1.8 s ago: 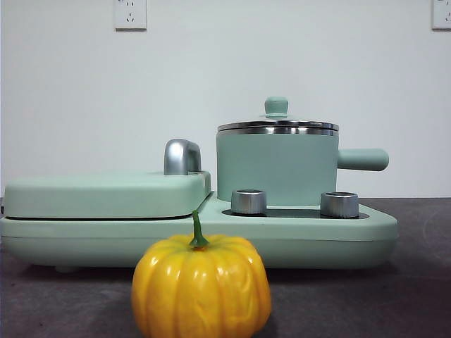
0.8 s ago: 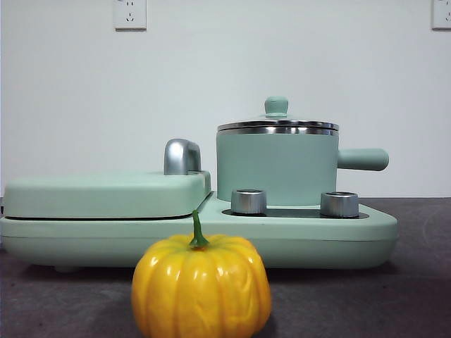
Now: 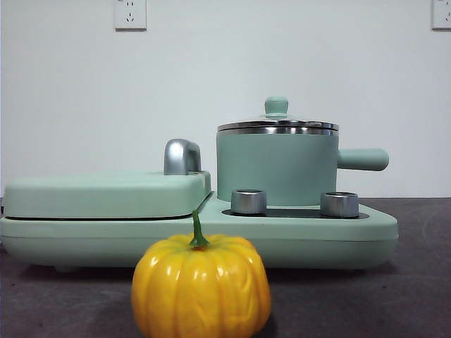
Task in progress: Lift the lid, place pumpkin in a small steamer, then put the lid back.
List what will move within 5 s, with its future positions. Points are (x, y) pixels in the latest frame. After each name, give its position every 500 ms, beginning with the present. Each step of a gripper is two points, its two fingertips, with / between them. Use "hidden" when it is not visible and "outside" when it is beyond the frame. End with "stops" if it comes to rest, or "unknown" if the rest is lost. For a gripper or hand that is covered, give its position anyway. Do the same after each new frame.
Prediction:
left gripper: outside outside (40, 37)/(30, 41) (78, 39)/(56, 44) (117, 17)/(93, 26) (178, 21)/(154, 33) (236, 49)/(212, 60) (283, 66)/(258, 76) (292, 84)/(266, 93) (293, 95)/(267, 103) (295, 102)/(269, 109)
right gripper: outside outside (422, 36)/(434, 38) (415, 41)/(440, 43) (411, 37)/(437, 41) (406, 31)/(433, 37) stops

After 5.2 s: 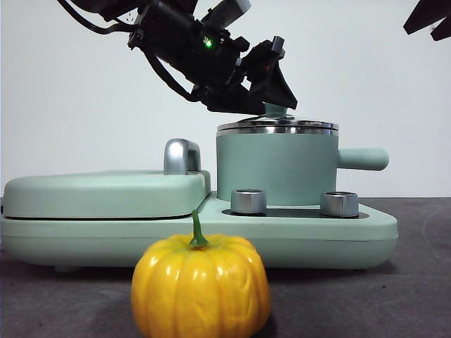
glass lid with green knob: (278, 120) (278, 120) (278, 118) (266, 66) (207, 29) (125, 40) (94, 35) stops
small yellow pumpkin: (201, 287) (201, 287) (201, 287) (201, 287) (201, 287) (201, 287) (201, 287) (201, 287) (201, 287) (201, 288) (264, 152)
left gripper: (296, 106)/(270, 112) (291, 107)/(277, 111) (291, 105)/(277, 108) (278, 47)/(265, 53) (223, 3)/(209, 7) (145, 18)/(130, 20) (114, 14)/(100, 16) stops
right gripper: (406, 31)/(433, 37) (406, 31)/(433, 37) (406, 31)/(433, 37) (406, 31)/(433, 37) (398, 28)/(425, 36) (346, 14)/(367, 35) (268, 83)/(284, 102) (221, 202)/(228, 208) (187, 250)/(211, 242) (194, 303)/(221, 275) (249, 134)/(302, 137)

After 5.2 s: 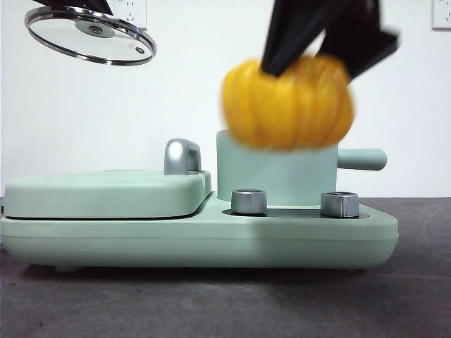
small yellow pumpkin: (288, 102) (347, 20) (329, 33) (299, 76) (287, 108) hidden hidden hidden hidden hidden hidden
right gripper: (270, 72)/(331, 86) (325, 9)/(393, 13) (305, 21)/(367, 26) (273, 61)/(327, 67) (262, 120)/(310, 122) (259, 155)/(304, 157) (256, 163)/(301, 165) (250, 167)/(294, 170) (245, 67)/(283, 75) (256, 60)/(295, 69) (295, 49)/(337, 61)

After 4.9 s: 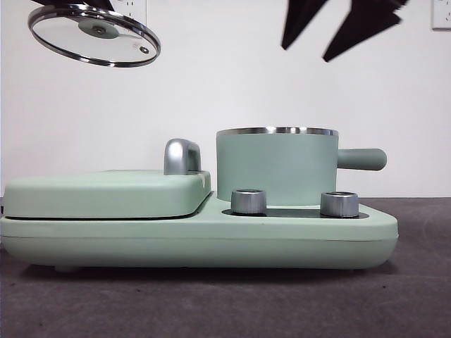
glass lid with green knob: (95, 35) (111, 36) (163, 45) (220, 50) (260, 83) (271, 106) (279, 111) (276, 115) (279, 119) stops
left gripper: (115, 13)/(100, 16) (130, 14)/(115, 17) (179, 21)/(165, 25) (234, 26)/(221, 31) (272, 64)/(259, 69) (283, 89)/(270, 94) (292, 95)/(278, 100) (289, 100)/(276, 105) (292, 107)/(278, 111) (291, 106)/(270, 111) (255, 89)/(231, 101)
right gripper: (284, 48)/(326, 60) (338, 51)/(383, 64) (416, 18)/(450, 35) outside outside outside outside outside outside outside outside

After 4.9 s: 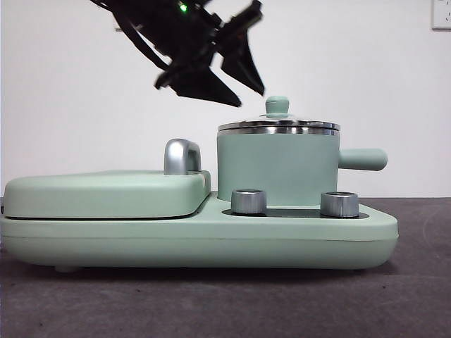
left gripper: (263, 92)/(240, 104) (194, 65)/(171, 78) (106, 89)/(79, 102) (62, 104)/(39, 115) (50, 109)/(47, 114) (51, 108)/(47, 113) outside outside outside outside outside
right gripper: outside (385, 71)/(432, 74) (342, 77)/(387, 83) (328, 78)/(364, 83) (342, 78)/(348, 80) (340, 75)/(345, 77) (340, 75)/(345, 77) (340, 74)/(345, 77) (340, 74)/(345, 76) (340, 74)/(345, 76) outside

